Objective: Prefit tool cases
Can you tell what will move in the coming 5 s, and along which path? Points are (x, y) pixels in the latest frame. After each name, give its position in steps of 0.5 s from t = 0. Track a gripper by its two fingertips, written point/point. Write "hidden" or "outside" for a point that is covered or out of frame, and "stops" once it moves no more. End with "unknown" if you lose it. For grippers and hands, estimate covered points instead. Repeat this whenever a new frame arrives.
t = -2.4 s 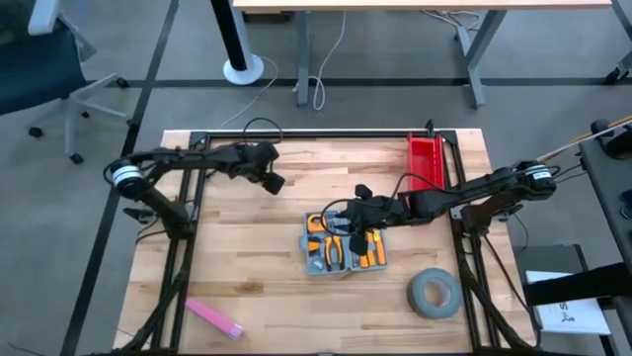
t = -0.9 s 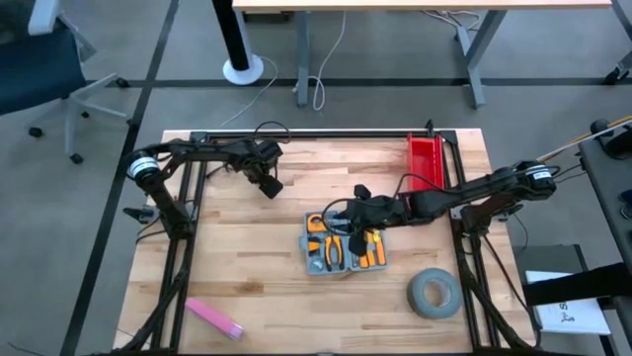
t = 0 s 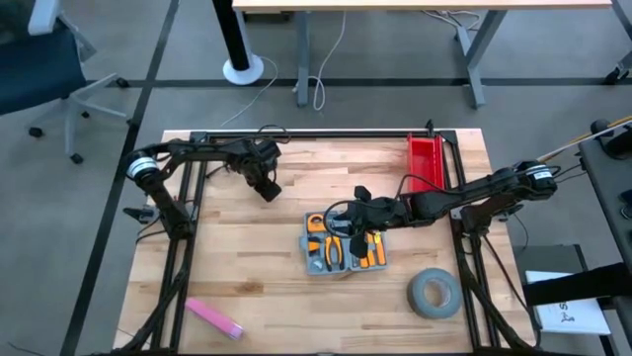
robot's left gripper: (264, 190)/(264, 190) (278, 209)/(278, 210) (317, 251)/(317, 251) (317, 263)/(317, 264) (319, 268)/(319, 268) (318, 268)/(318, 269) (315, 266)/(316, 277) (315, 257)/(316, 267) (316, 260)/(317, 271) stops
robot's right gripper: (333, 228)/(334, 220) (348, 214)/(350, 209) (362, 206)/(365, 200) (365, 211)/(367, 207) stops

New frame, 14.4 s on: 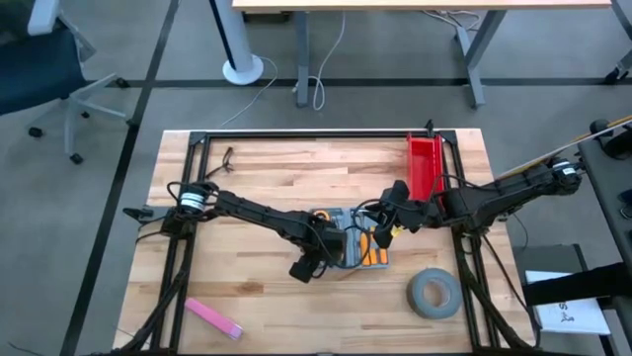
robot's left gripper: (321, 252)/(316, 262) (321, 255)/(315, 266) (320, 257)/(314, 267) (323, 254)/(317, 264) (318, 252)/(314, 261) (311, 247)/(309, 256) (308, 240)/(309, 249) (308, 241)/(310, 249) (297, 237)/(304, 244) (304, 235)/(310, 240) (300, 234)/(307, 239)
robot's right gripper: (364, 212)/(365, 209) (364, 213)/(365, 208) (364, 212)/(365, 209) (363, 213)/(365, 208) (364, 212)/(365, 209) (363, 213)/(365, 209) (370, 217)/(372, 213) (379, 228)/(381, 224) (385, 239)/(388, 234) (394, 247)/(396, 241) (397, 246)/(399, 240)

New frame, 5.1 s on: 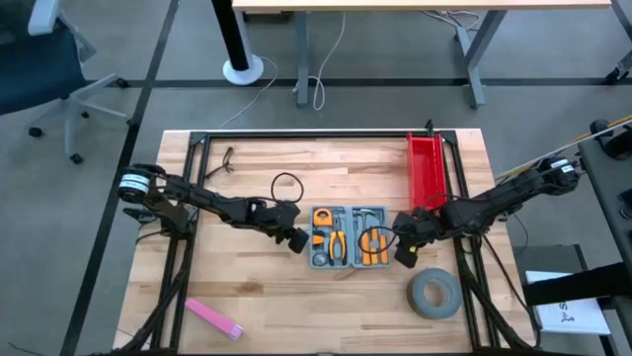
blue-grey tool case: (349, 237) (348, 237) (340, 233) (327, 224) (321, 221) (321, 221) (322, 221) (323, 222) (325, 222) (324, 230) (323, 239)
robot's left gripper: (300, 234)/(307, 239) (300, 238)/(307, 244) (291, 235)/(298, 242) (277, 228)/(283, 235) (275, 219)/(283, 225) (273, 207)/(282, 211) (283, 206)/(291, 210) (289, 204)/(295, 207) (291, 208)/(297, 211) (295, 208)/(296, 209) (299, 209)/(299, 209)
robot's right gripper: (397, 246)/(399, 240) (395, 260)/(397, 254) (382, 262)/(383, 255) (365, 250)/(366, 244) (359, 245)/(360, 239) (370, 239)/(371, 235) (365, 240)/(366, 236) (366, 240)/(367, 236) (368, 240)/(369, 236) (368, 239)/(369, 236) (371, 247)/(372, 244)

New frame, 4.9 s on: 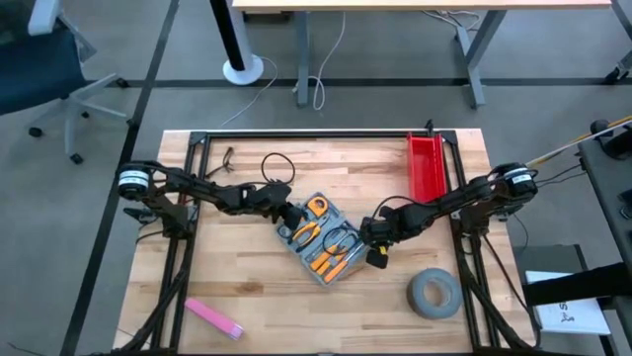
blue-grey tool case: (323, 238) (323, 240) (322, 237) (320, 235) (320, 237) (316, 237) (309, 234) stops
robot's left gripper: (298, 209)/(298, 209) (304, 205)/(304, 206) (306, 203)/(306, 203) (307, 203)/(308, 204) (311, 210)/(312, 210) (314, 228)/(316, 231) (321, 237)/(325, 245) (310, 240)/(315, 248) (301, 249)/(306, 256) (304, 248)/(308, 254) (313, 235)/(313, 243)
robot's right gripper: (371, 243)/(372, 240) (370, 258)/(371, 255) (364, 257)/(364, 254) (361, 252)/(362, 248) (361, 252)/(362, 248) (356, 246)/(358, 241) (351, 243)/(353, 237) (353, 244)/(354, 239) (349, 238)/(350, 234) (349, 233)/(351, 228) (355, 220)/(355, 216)

